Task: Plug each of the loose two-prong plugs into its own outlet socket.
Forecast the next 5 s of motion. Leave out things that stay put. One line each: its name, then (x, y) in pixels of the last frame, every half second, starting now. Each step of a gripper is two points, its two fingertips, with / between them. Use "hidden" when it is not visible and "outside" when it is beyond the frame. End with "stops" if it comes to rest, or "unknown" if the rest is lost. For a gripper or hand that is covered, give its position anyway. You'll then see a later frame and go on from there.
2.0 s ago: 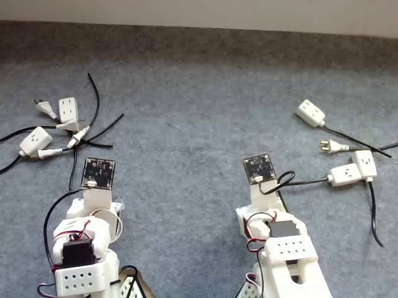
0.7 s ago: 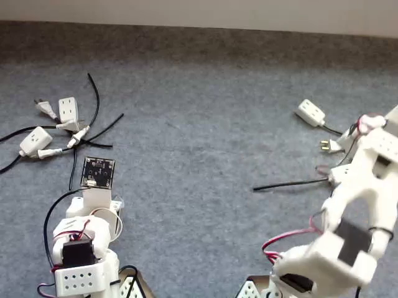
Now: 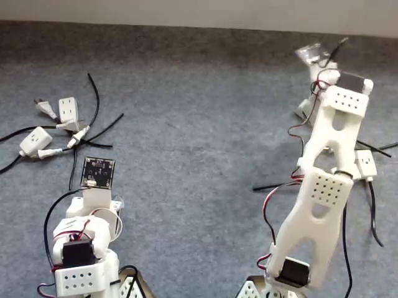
white outlet socket with black cord: (310, 113) (310, 113) hidden hidden hidden hidden (183, 135) stops
right gripper: (304, 120)/(323, 107) (305, 120)/(317, 106) (303, 113)/(317, 102) (301, 106)/(317, 97) (271, 88)/(289, 89) (209, 106)/(225, 114) (174, 129)/(190, 140) (176, 117)/(197, 131) (214, 86)/(240, 99) (317, 92)/(338, 103) (378, 96)/(397, 106)

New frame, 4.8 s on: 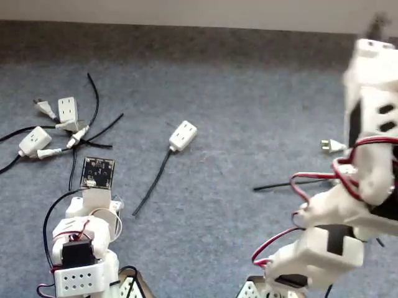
left gripper: (97, 199)/(102, 199) (96, 197)/(101, 197) (76, 178)/(83, 178) (50, 138)/(63, 143) (47, 121)/(63, 132) (57, 124)/(73, 138) (67, 127)/(83, 144) (68, 127)/(83, 143) (67, 127)/(82, 144) (66, 127)/(81, 145) (70, 130)/(83, 148)
right gripper: (378, 96)/(397, 106) outside (336, 169)/(361, 199) (325, 176)/(352, 196) (315, 183)/(345, 192) (312, 187)/(344, 190) (309, 191)/(343, 188) stops

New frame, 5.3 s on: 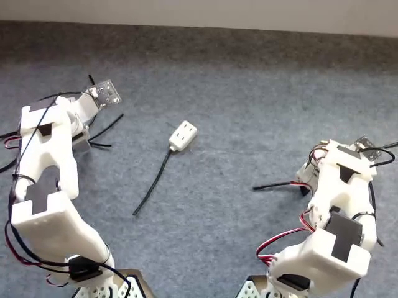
white two-prong plug with black cord: (78, 137) hidden hidden (81, 201) (80, 205) (80, 207) (80, 207) (80, 207) (79, 198) (75, 166) hidden
left gripper: (72, 131)/(82, 147) (70, 124)/(76, 134) (70, 145)/(76, 156) (75, 187)/(80, 198) (74, 198)/(79, 212) (71, 197)/(78, 216) (72, 197)/(79, 215) (72, 198)/(79, 215) (74, 194)/(79, 206) (85, 149)/(92, 160) (103, 164)/(114, 171)

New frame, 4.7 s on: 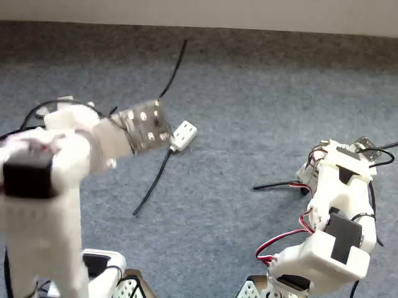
white two-prong plug with black cord: hidden (91, 215) (71, 199) (85, 190) (115, 151) (147, 125) (166, 135) (179, 144) (187, 150) (183, 147) (179, 143)
left gripper: (117, 124)/(125, 134) (94, 191)/(107, 196) (64, 196)/(81, 191) (75, 191)/(92, 184) (109, 153)/(118, 144) (143, 128)/(148, 118) (163, 136)/(169, 126) (175, 145)/(182, 135) (183, 152)/(190, 142) (180, 149)/(186, 139) (176, 146)/(182, 136)
right gripper: (309, 191)/(343, 188) (312, 186)/(332, 188) (312, 185)/(330, 188) (307, 180)/(319, 185) (282, 172)/(294, 176) (258, 166)/(272, 167) (246, 164)/(269, 167) (227, 167)/(250, 171) (209, 169)/(230, 171) (203, 159)/(222, 160) (197, 149)/(213, 148)

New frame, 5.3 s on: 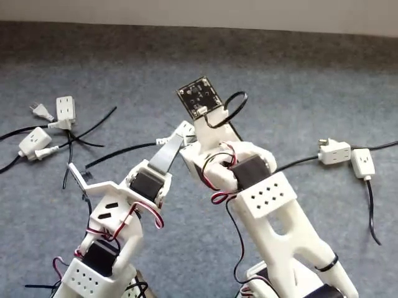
white two-prong plug with black cord: (176, 141) (179, 143) (183, 145) (171, 126) (155, 103) (139, 79) hidden hidden hidden hidden hidden
left gripper: (173, 145)/(179, 135) (177, 147)/(183, 138) (181, 150)/(188, 141) (170, 132)/(175, 124) (154, 110)/(159, 101) (138, 88)/(143, 78) (157, 96)/(162, 84) (165, 106)/(170, 94) (170, 113)/(172, 106) (176, 119)/(174, 120) (182, 125)/(176, 133)
right gripper: (193, 143)/(208, 141) (212, 141)/(226, 138) (231, 138)/(244, 136) (241, 150)/(253, 148) (250, 165)/(260, 164) (259, 180)/(267, 180) stops

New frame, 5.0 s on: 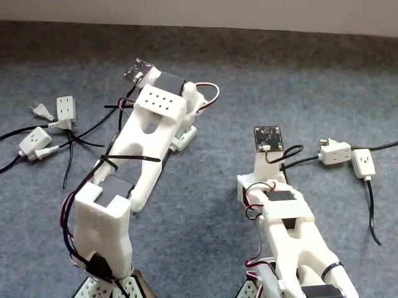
white outlet socket with black cord: (183, 135) (183, 135) (183, 135) (183, 136) (179, 144) (173, 156) stops
left gripper: (182, 125)/(176, 133) (183, 127)/(178, 135) (183, 125)/(178, 134) (185, 127)/(179, 135) (186, 135)/(178, 140) (188, 148)/(175, 146) (192, 150)/(174, 144) (197, 151)/(172, 142) (201, 152)/(170, 140) (194, 131)/(160, 126) (179, 95)/(143, 102)

